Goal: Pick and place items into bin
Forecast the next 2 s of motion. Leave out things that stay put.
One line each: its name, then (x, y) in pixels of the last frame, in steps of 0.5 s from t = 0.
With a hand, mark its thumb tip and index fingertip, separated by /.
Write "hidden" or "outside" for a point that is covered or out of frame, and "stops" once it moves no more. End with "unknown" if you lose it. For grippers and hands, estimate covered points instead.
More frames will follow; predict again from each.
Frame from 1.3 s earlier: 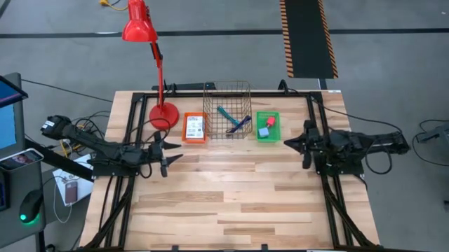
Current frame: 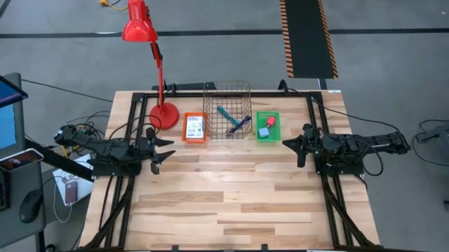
person's hand: outside outside outside (5, 204)/(15, 196) (12, 204)/(27, 194)

